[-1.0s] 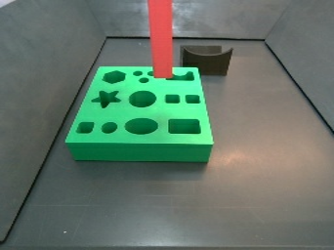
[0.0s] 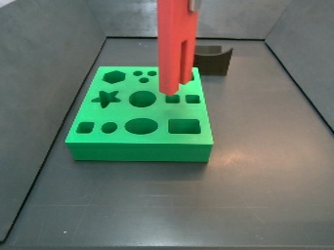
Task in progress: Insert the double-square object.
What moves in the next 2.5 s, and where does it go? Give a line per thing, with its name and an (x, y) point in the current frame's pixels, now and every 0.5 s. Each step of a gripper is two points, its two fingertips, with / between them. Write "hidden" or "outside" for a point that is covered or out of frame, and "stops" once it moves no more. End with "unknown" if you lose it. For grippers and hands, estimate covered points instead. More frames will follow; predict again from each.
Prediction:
red double-square peg: (176, 41) (179, 42) (181, 42) (183, 48) (184, 56) (186, 64)
robot gripper: (195, 11)/(176, 8) (194, 21)/(182, 16) (194, 30)/(188, 24) (194, 40)/(191, 33) (195, 50)/(192, 42) (196, 60)/(194, 52)

